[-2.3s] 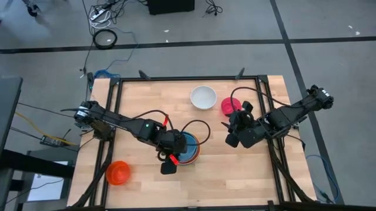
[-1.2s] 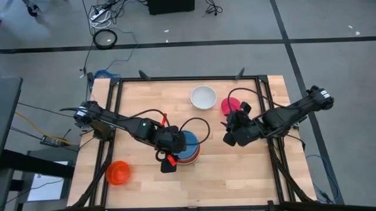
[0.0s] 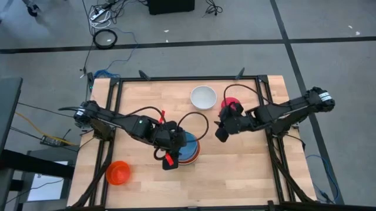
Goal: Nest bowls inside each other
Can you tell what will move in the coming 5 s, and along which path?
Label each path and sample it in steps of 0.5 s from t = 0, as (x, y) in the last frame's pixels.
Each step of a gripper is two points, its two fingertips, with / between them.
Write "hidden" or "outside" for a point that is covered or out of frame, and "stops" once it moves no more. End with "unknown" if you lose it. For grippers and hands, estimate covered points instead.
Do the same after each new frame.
robot's left gripper: (181, 145)/(181, 154) (183, 146)/(183, 156) (185, 154)/(185, 163) (190, 157)/(189, 166) (181, 146)/(182, 156) (162, 134)/(165, 142) (155, 132)/(158, 141) stops
robot's right gripper: (215, 122)/(218, 117) (212, 117)/(215, 112) (212, 119)/(215, 114) (212, 116)/(215, 110) (212, 114)/(215, 109) (209, 110)/(212, 105) (199, 109)/(202, 103) (200, 109)/(203, 101) (200, 109)/(203, 102) (202, 106)/(205, 100) (202, 106)/(202, 106)

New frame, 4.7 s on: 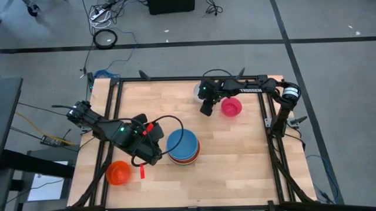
white bowl: (206, 92) (204, 102) (195, 126) (190, 134) (185, 141) stops
robot's left gripper: (155, 131)/(158, 140) (155, 130)/(158, 139) (156, 127)/(160, 135) (156, 127)/(160, 135) (153, 128)/(156, 136) (134, 150)/(137, 158) (126, 173)/(128, 181) (121, 183)/(124, 190) (122, 180)/(125, 186) (123, 178)/(126, 184) (128, 184)/(128, 185)
robot's right gripper: (204, 105)/(204, 103) (199, 109)/(199, 109) (196, 145)/(196, 145) (190, 151)/(190, 150) (191, 150)/(191, 143) (217, 118)/(219, 111) (224, 119)/(225, 112) (221, 125)/(222, 118) stops

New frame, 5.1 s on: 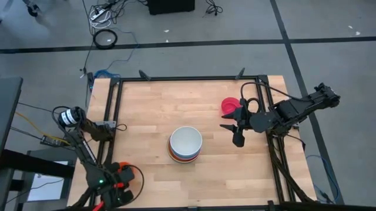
orange bowl: (122, 173) (146, 138) (176, 130) (181, 136) (185, 141) stops
robot's left gripper: (129, 184)/(129, 184) (150, 152)/(150, 152) (177, 143)/(177, 143) (182, 152)/(182, 152) (186, 150)/(186, 152) (184, 151)/(183, 155) (183, 150)/(183, 153) (178, 143)/(178, 147) (165, 143)/(166, 146) (162, 144)/(162, 147) (162, 143)/(162, 147)
robot's right gripper: (220, 125)/(222, 118) (220, 125)/(222, 118) (221, 119)/(224, 113) (223, 112)/(226, 106) (224, 110)/(228, 105) (226, 109)/(230, 104) (229, 107)/(233, 103) (228, 111)/(232, 107) (228, 116)/(232, 111) (228, 117)/(231, 113) (230, 118)/(231, 116)

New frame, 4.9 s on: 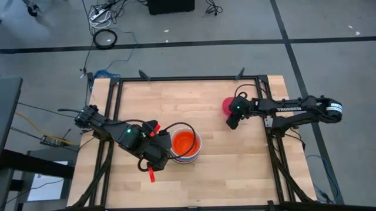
pink bowl: (232, 107) (230, 109) (199, 123) (189, 136) (186, 140) stops
robot's left gripper: (162, 143)/(162, 147) (162, 142)/(163, 146) (163, 141)/(163, 145) (159, 143)/(160, 147) (158, 142)/(159, 146) (158, 141)/(159, 145) (153, 130)/(154, 134) (156, 117)/(157, 122) (173, 116)/(172, 121) (161, 103)/(161, 107) (153, 108)/(153, 111)
robot's right gripper: (228, 117)/(231, 114) (224, 117)/(224, 117) (199, 135)/(199, 135) (189, 149)/(189, 149) (188, 153)/(188, 152) (187, 157)/(186, 150) (195, 160)/(192, 153) (235, 139)/(230, 130) (232, 111)/(228, 102) (223, 101)/(220, 93) (241, 110)/(238, 102)

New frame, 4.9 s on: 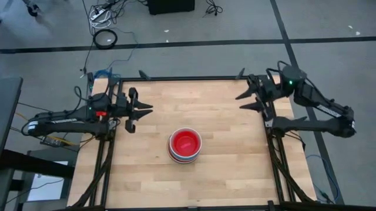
robot's left gripper: (153, 107)/(153, 111) (154, 108)/(153, 111) (155, 106)/(155, 110) (156, 110)/(157, 113) (156, 108)/(156, 111) (156, 108)/(156, 111) (156, 108)/(156, 111) (155, 121)/(154, 124) (154, 117)/(154, 120) (147, 111)/(146, 114) (133, 107)/(132, 111)
robot's right gripper: (239, 107)/(236, 100) (239, 115)/(236, 108) (230, 122)/(228, 116) (231, 126)/(229, 120) (248, 122)/(244, 115) (243, 125)/(240, 119) (236, 127)/(234, 121) (234, 125)/(233, 118) (234, 125)/(233, 119) (251, 117)/(249, 109) (256, 113)/(255, 106)

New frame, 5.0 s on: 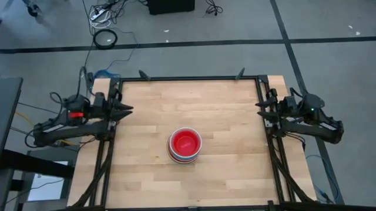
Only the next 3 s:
robot's left gripper: (133, 107)/(132, 111) (133, 113)/(133, 116) (144, 121)/(143, 125) (147, 120)/(146, 123) stops
robot's right gripper: (256, 113)/(255, 106) (251, 116)/(249, 109) (239, 125)/(237, 119) (235, 124)/(234, 118) stops

